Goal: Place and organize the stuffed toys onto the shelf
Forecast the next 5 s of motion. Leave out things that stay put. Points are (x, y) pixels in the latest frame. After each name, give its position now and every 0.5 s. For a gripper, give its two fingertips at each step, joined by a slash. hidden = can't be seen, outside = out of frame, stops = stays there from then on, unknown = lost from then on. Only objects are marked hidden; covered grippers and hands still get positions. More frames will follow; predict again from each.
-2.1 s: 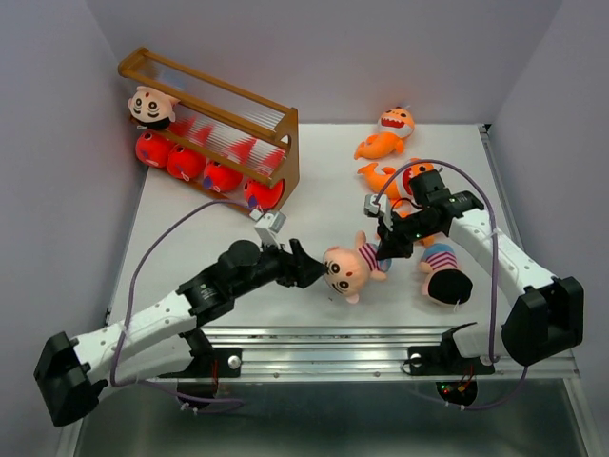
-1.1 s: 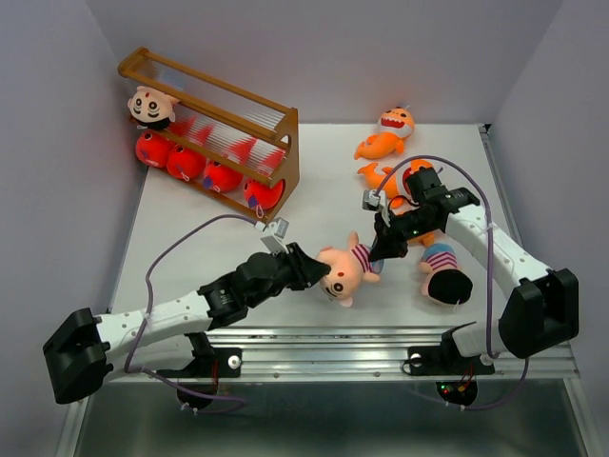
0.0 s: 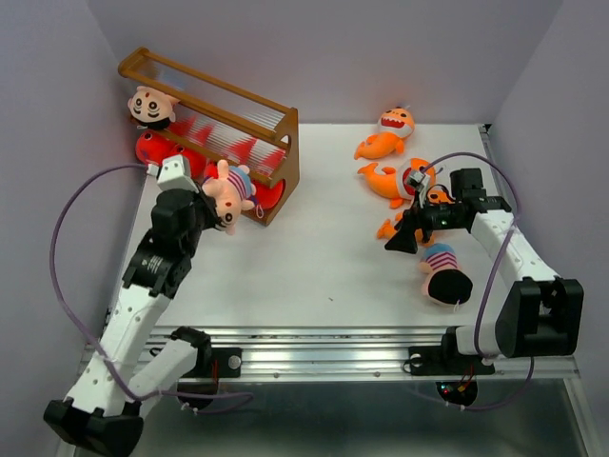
boy plush doll in striped shirt: (227, 193) (204, 165) (204, 148) (200, 127) (195, 112) stops
robot's left gripper: (212, 199)/(212, 199) (186, 169)/(186, 169) (186, 152)/(186, 152) (183, 134)/(183, 134) (179, 118)/(179, 118) (180, 121)/(180, 121) (178, 126)/(181, 117) (178, 123)/(179, 120) (174, 127)/(177, 117) (167, 123)/(172, 109) (138, 121)/(151, 106)

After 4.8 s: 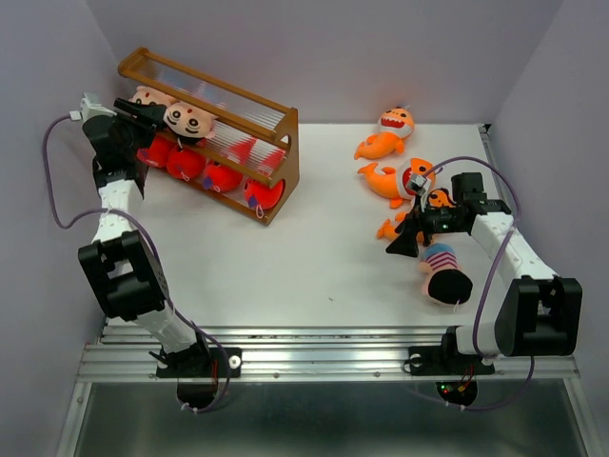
boy plush doll in striped shirt: (444, 275) (444, 275) (444, 275) (444, 275) (443, 275) (438, 276) (433, 276) (411, 243) (400, 230) (398, 226) (397, 222)
robot's left gripper: (156, 121)/(163, 106) (158, 158)/(181, 144) (209, 196)/(239, 199) (218, 216)/(247, 225) (219, 217)/(248, 225) (219, 217)/(248, 225) (235, 225)/(261, 236) (298, 255)/(315, 267) (347, 256)/(367, 259) (372, 237)/(394, 240) (384, 232)/(398, 234)
robot's right gripper: (386, 249)/(394, 231) (393, 245)/(406, 224) (421, 244)/(446, 225) (438, 277)/(461, 256) (433, 271)/(458, 253) (436, 261)/(448, 256) (425, 259)/(425, 259) (406, 221)/(406, 221) (400, 208)/(400, 208) (404, 200)/(404, 200) (405, 200)/(405, 200)

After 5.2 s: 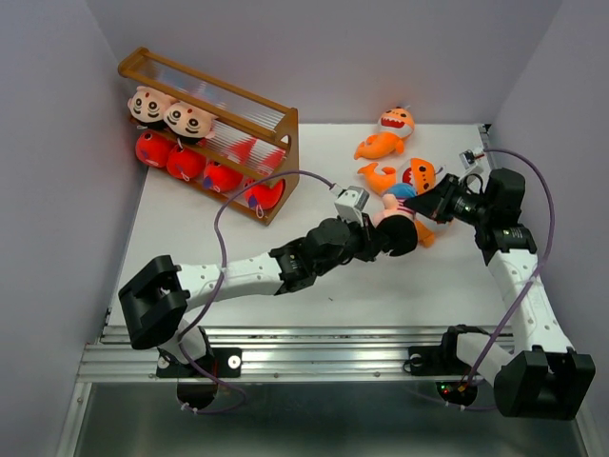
boy plush doll in striped shirt: (397, 221) (358, 213) (342, 217) (367, 219) (374, 225) (368, 242) (366, 244) (365, 245) (364, 248) (363, 250) (321, 232)
robot's left gripper: (388, 235)/(388, 235) (339, 234)/(339, 234) (327, 231)/(327, 231) (353, 231)/(353, 231) (348, 228)/(364, 254) (323, 238)/(343, 263) (329, 265)/(345, 286) (337, 265)/(354, 283) (339, 259)/(354, 275) (351, 265)/(351, 265) (305, 251)/(305, 251)
robot's right gripper: (403, 202)/(404, 202) (397, 218)/(411, 204) (393, 205)/(405, 207) (387, 203)/(399, 206) (393, 209)/(393, 209) (388, 221)/(388, 220) (384, 223)/(384, 222) (385, 222)/(385, 222) (385, 227)/(385, 227) (385, 232)/(385, 231) (386, 242)/(390, 221)

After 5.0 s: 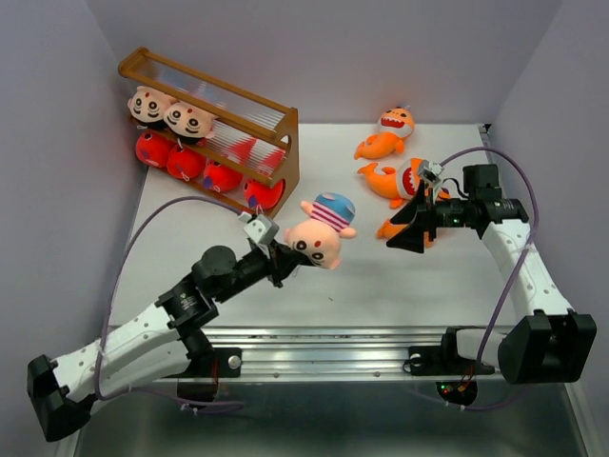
boy plush doll in striped shirt: (321, 232) (263, 204) (240, 173) (241, 149) (239, 141) (238, 137) (236, 135) stops
robot's left gripper: (305, 251)/(305, 251) (250, 216)/(250, 216) (230, 195)/(230, 195) (233, 166)/(233, 166) (233, 154)/(233, 154) (230, 151)/(235, 151) (225, 152)/(234, 152) (208, 150)/(232, 149) (184, 146)/(214, 144) (170, 185)/(205, 182) (183, 213)/(216, 213)
robot's right gripper: (386, 241)/(390, 221) (385, 250)/(394, 230) (386, 249)/(397, 226) (386, 249)/(397, 226) (386, 249)/(397, 226) (387, 248)/(397, 227) (387, 250)/(398, 228) (387, 250)/(398, 228) (388, 249)/(400, 228) (399, 225)/(421, 209) (419, 198)/(450, 193)

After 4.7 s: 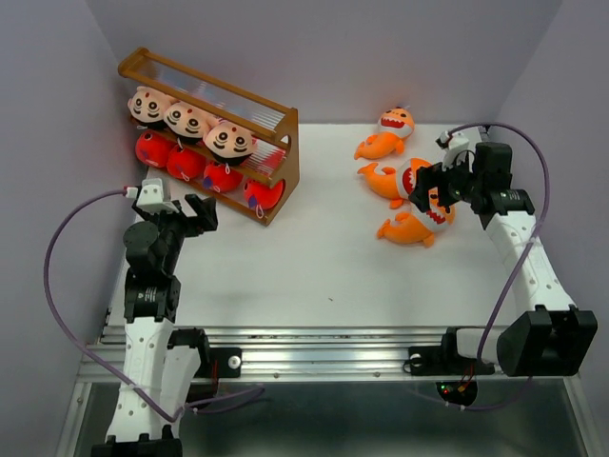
orange shark plush: (420, 221) (420, 221) (420, 221) (419, 217) (426, 211) (410, 223) (371, 256) (369, 270) (368, 285) (368, 289) (366, 292)
robot's left gripper: (179, 200)/(212, 198) (183, 212)/(217, 212) (184, 211)/(217, 212) (186, 212)/(219, 213) (205, 209)/(236, 217) (250, 221)/(272, 239) (293, 256)/(310, 272) (307, 277)/(325, 292) (311, 280)/(329, 295) (312, 284)/(330, 298) (317, 288)/(334, 303)
robot's right gripper: (409, 196)/(438, 185) (427, 200)/(457, 199) (418, 219)/(439, 232) (412, 226)/(425, 239) (426, 220)/(429, 223) (414, 239)/(417, 237) (384, 266)/(385, 262) (383, 287)/(382, 282) (383, 290)/(382, 285) stops

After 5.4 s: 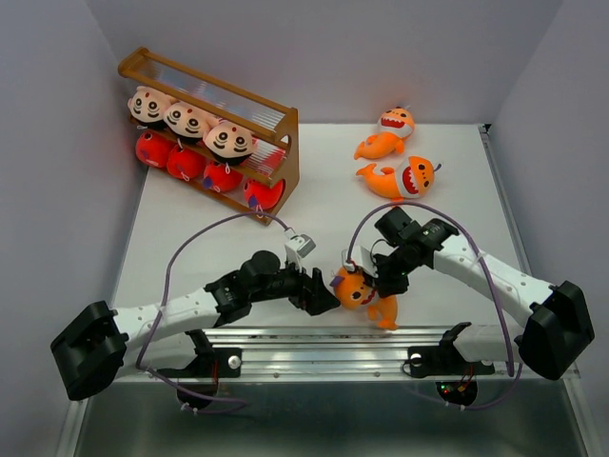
orange shark plush: (364, 294) (367, 297) (355, 288) (303, 216) (214, 83) (169, 62) (154, 60) (155, 67) stops
robot's left gripper: (322, 288)/(340, 302) (349, 289)/(352, 291) (339, 292)/(339, 293) (285, 226)/(286, 226) (205, 91)/(206, 90) (172, 68)/(173, 67) (145, 75)/(146, 74) (151, 84)/(152, 82) (146, 83)/(148, 80) (142, 88)/(148, 72) (140, 90)/(147, 70)
robot's right gripper: (381, 297)/(380, 292) (382, 300)/(381, 295) (384, 287)/(387, 254) (401, 244)/(421, 222) (389, 255)/(405, 236) (391, 255)/(408, 236) stops

